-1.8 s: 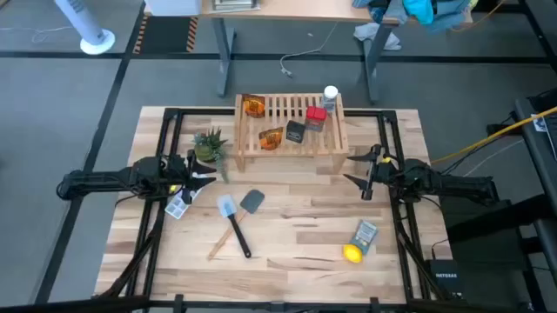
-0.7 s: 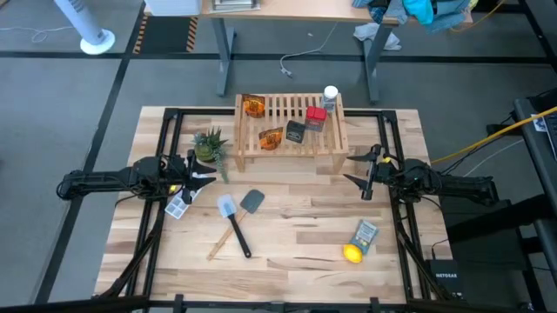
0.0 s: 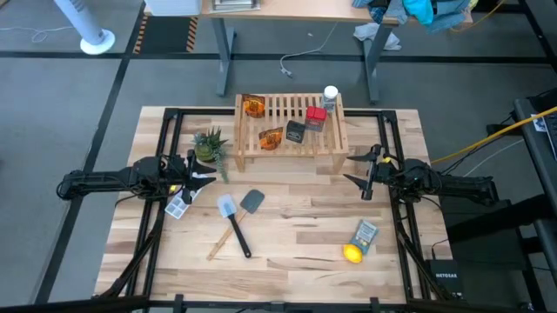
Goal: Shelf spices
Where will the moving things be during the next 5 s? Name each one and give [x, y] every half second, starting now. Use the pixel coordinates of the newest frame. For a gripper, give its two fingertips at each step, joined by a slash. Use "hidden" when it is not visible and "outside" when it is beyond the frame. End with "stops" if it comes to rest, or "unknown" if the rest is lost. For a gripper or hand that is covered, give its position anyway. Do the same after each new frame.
orange spice packet: [271, 138] [271, 138] [271, 138] [271, 138] [271, 138] [271, 138] [271, 138] [271, 138] [271, 139] [270, 170] [275, 186]
robot's left gripper: [216, 171]/[216, 178] [216, 171]/[216, 178] [216, 171]/[216, 178] [217, 172]/[216, 178] [216, 171]/[215, 179] [231, 166]/[231, 180] [252, 146]/[254, 160] [261, 134]/[265, 147] [268, 140]/[269, 144] [266, 171]/[266, 171] [263, 212]/[263, 212]

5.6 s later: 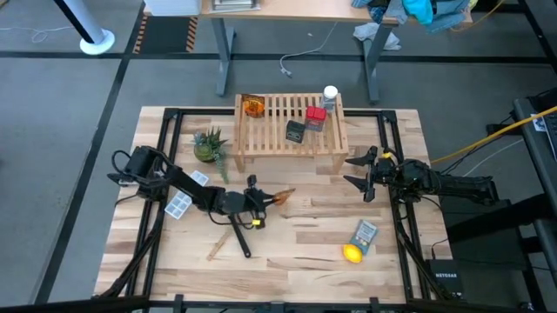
robot's left gripper: [279, 198]/[280, 199] [279, 199]/[280, 201] [279, 199]/[280, 206] [282, 193]/[284, 205] [282, 189]/[285, 201] [273, 182]/[276, 194] [258, 146]/[264, 159] [225, 101]/[235, 111] [232, 101]/[237, 112] [243, 101]/[247, 112] [250, 110]/[251, 115]

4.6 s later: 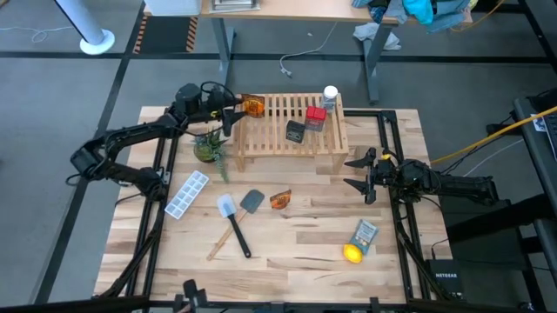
orange spice packet: [253, 105] [253, 110] [251, 107] [227, 139] [224, 165] [236, 186] [247, 190] [259, 190] [265, 185] [271, 185] [271, 184]
robot's left gripper: [245, 101]/[248, 112] [250, 111]/[250, 114] [247, 110]/[248, 110] [221, 143]/[221, 144] [221, 171]/[221, 171] [234, 187]/[234, 188] [246, 192]/[246, 192] [257, 191]/[257, 191] [263, 187]/[263, 187] [268, 186]/[268, 186] [269, 188]/[269, 189]

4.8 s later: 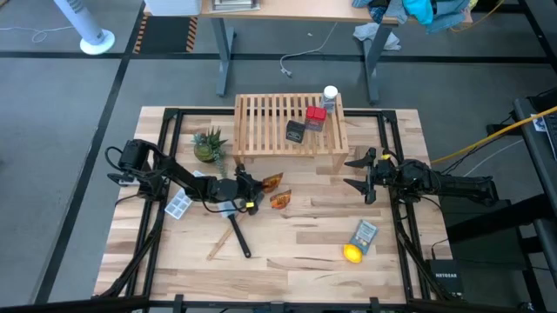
orange spice packet: [272, 183] [271, 186] [271, 190] [271, 190] [273, 191] [275, 189] [277, 187] [279, 187] [281, 187] [284, 187] [286, 187]
robot's left gripper: [269, 185]/[269, 186] [268, 189]/[269, 195] [267, 184]/[270, 192] [268, 185]/[269, 190] [269, 185]/[270, 189] [269, 183]/[271, 187] [271, 180]/[272, 184] [273, 178]/[274, 183] [274, 178]/[276, 182] stops
robot's right gripper: [344, 179]/[345, 164] [344, 179]/[345, 164] [344, 179]/[345, 164] [344, 179]/[345, 164] [344, 179]/[345, 164] [344, 179]/[345, 164] [344, 180]/[344, 165] [337, 181]/[339, 168] [329, 189]/[328, 175] [315, 189]/[316, 175] [304, 188]/[305, 178]

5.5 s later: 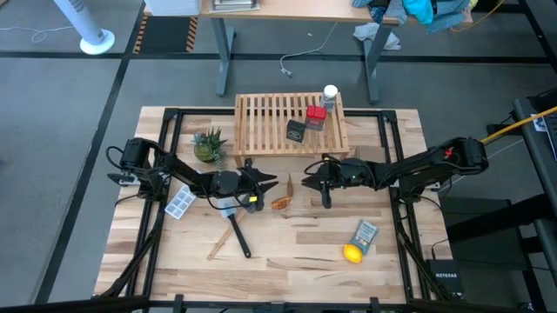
robot's left gripper: [277, 177]/[279, 181] [276, 173]/[277, 178] [265, 177]/[265, 182] [226, 164]/[226, 166] [223, 176]/[223, 180] [223, 177]/[223, 180] [223, 177]/[223, 179] [223, 171]/[223, 174] [220, 154]/[220, 156] [211, 152]/[211, 152] [211, 155]/[211, 155]
robot's right gripper: [302, 183]/[302, 181] [302, 189]/[302, 188] [302, 192]/[302, 190] [298, 188]/[298, 186] [282, 179]/[281, 166] [290, 164]/[293, 150] [301, 161]/[306, 147] [325, 154]/[330, 140] [334, 154]/[340, 142] [329, 149]/[334, 140] [315, 138]/[320, 130]

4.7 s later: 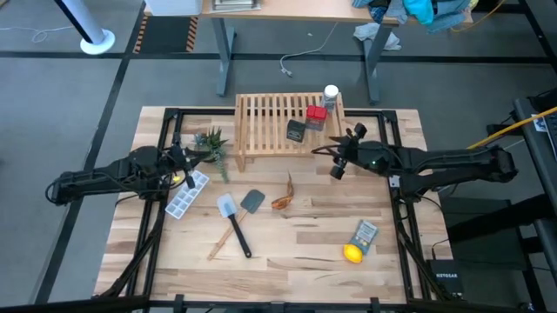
black spice tin: [296, 131] [296, 131] [296, 131] [296, 131] [296, 131] [296, 131] [297, 132] [304, 146] [319, 158] [327, 175] [324, 184]
robot's right gripper: [324, 146]/[329, 138] [309, 139]/[314, 131] [306, 141]/[311, 134] [303, 144]/[313, 130] [296, 141]/[308, 126] [291, 139]/[301, 126] [293, 132]/[297, 127] [295, 143]/[298, 138] [321, 161]/[325, 155] [324, 183]/[326, 178] [324, 185]/[325, 181]

